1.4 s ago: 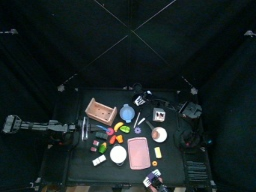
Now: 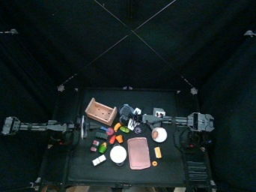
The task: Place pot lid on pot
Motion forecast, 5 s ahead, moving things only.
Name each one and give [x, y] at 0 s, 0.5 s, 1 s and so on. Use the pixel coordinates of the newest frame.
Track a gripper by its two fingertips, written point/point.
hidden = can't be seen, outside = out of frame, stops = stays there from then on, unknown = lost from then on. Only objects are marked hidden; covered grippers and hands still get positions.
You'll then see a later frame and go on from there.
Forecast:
dark round pot lid: [126, 113] [123, 128] [120, 143] [118, 155] stops
robot's right gripper: [125, 123]/[128, 118] [122, 142]/[123, 136] [119, 155]/[119, 148] [119, 157]/[119, 150] [118, 157]/[118, 151] [118, 157]/[118, 151] [118, 157]/[119, 151] [118, 158]/[118, 152] [118, 159]/[118, 152] [118, 158]/[118, 152] [118, 160]/[118, 150]

